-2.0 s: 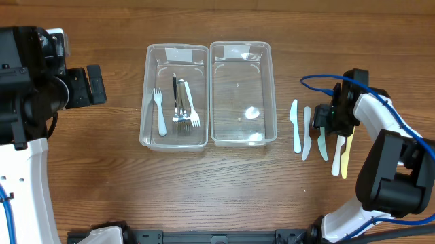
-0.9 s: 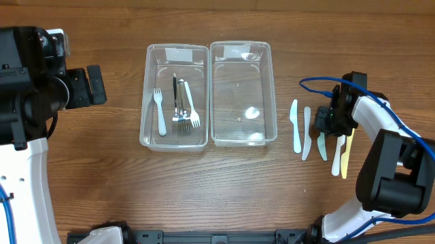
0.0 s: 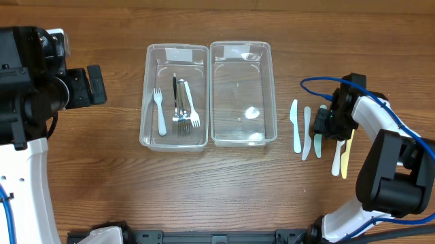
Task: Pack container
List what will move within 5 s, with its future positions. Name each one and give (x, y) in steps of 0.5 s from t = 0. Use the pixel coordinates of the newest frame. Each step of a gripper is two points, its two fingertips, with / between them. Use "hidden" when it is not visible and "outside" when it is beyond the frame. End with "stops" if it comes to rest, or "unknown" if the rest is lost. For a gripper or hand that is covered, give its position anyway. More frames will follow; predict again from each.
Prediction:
mint green plastic knife: (319, 131) (320, 131) (321, 132) (321, 132) (321, 131) (321, 131) (322, 131) (325, 126) (254, 107) (240, 115) (243, 117)
robot's right gripper: (315, 132)/(327, 136) (315, 142)/(327, 147) (318, 147)/(324, 150) (319, 147)/(323, 149) (323, 108)/(341, 113) (316, 110)/(335, 114) (320, 111)/(326, 112) (322, 112)/(328, 113) (245, 75)/(251, 74) (226, 93)/(245, 88) (314, 63)/(343, 72)

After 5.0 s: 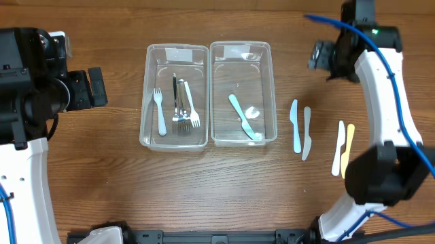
pale grey plastic knife: (307, 134) (307, 134) (307, 134) (307, 133) (296, 115) (272, 94) (253, 109) (245, 115) stops
robot's right gripper: (314, 63)/(343, 72) (304, 100)/(330, 108) (298, 113)/(323, 121) (307, 115)/(314, 117) (312, 106)/(315, 107) (245, 74)/(249, 73) (237, 79)/(262, 77) (320, 81)/(351, 99) (293, 129)/(322, 142) (284, 142)/(313, 151) (292, 144)/(306, 148)

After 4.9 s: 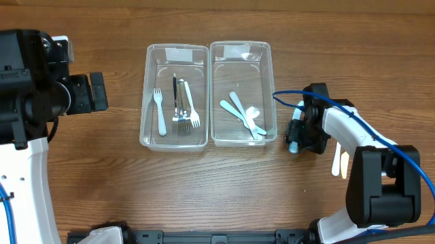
light blue plastic knife: (296, 127) (303, 127) (279, 109) (255, 91) (242, 100) (241, 93) stops
yellow plastic knife: (347, 151) (347, 151) (347, 151) (347, 151) hidden (347, 151) (347, 151) (347, 151) (347, 151) (355, 151) (359, 150)
robot's right gripper: (289, 143)/(308, 149) (295, 145)/(303, 147) (296, 144)/(301, 145) (283, 73)/(289, 73) (233, 106)/(250, 102) (284, 77)/(310, 79) (325, 128)/(349, 140) (322, 137)/(349, 150) (315, 150)/(342, 161) (314, 147)/(340, 158) (314, 153)/(335, 164)

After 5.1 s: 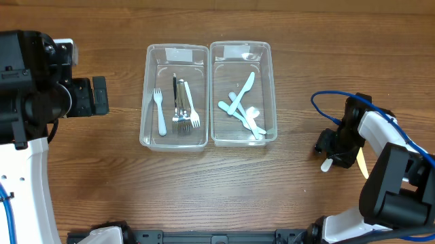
white plastic knife: (338, 148) (336, 147) (309, 130) (276, 108) (248, 92) (240, 99) (237, 102) stops
robot's right gripper: (316, 154)/(333, 163) (321, 158)/(327, 161) (323, 156)/(327, 159) (275, 79)/(280, 78) (237, 106)/(248, 104) (318, 50)/(351, 59) (360, 104)/(390, 115) (351, 122)/(381, 130) (342, 129)/(370, 135) (347, 129)/(364, 133) (352, 130)/(359, 132)

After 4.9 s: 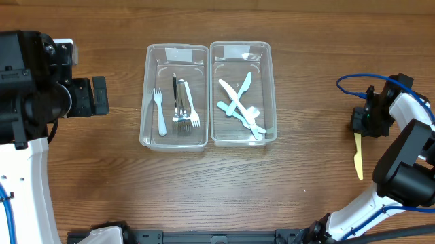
yellow plastic knife: (358, 152) (355, 150) (346, 138) (308, 96) (273, 100) (253, 101) (256, 99) stops
robot's left gripper: (58, 95)/(104, 92) (58, 95)/(104, 92) (58, 95)/(104, 92) (58, 95)/(104, 92) (58, 95)/(104, 92) (62, 82)/(109, 82) (67, 68)/(117, 75) (55, 157)/(110, 165) (65, 196)/(116, 204) (61, 192)/(114, 199) (75, 177)/(122, 186)
robot's right gripper: (352, 130)/(360, 132) (353, 130)/(359, 131) (352, 125)/(357, 127) (282, 56)/(289, 56) (238, 85)/(246, 84) (266, 30)/(302, 32) (350, 46)/(381, 64) (332, 91)/(369, 105) (325, 145)/(361, 159) (325, 133)/(362, 147) (313, 129)/(348, 143)

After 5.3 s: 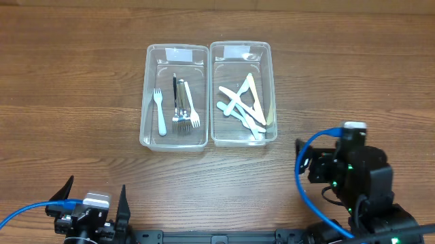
robot's left gripper: (75, 177)/(122, 185) (77, 181)/(123, 191) (77, 181)/(123, 191) (77, 182)/(123, 191) (77, 182)/(123, 191) (77, 182)/(123, 191) (76, 181)/(122, 190) (95, 132)/(138, 140) (100, 131)/(138, 133) (96, 135)/(134, 134) (96, 135)/(134, 134)
robot's right gripper: (296, 143)/(334, 143) (285, 152)/(323, 142) (282, 144)/(319, 126) (293, 132)/(333, 119) (297, 137)/(333, 133) stops

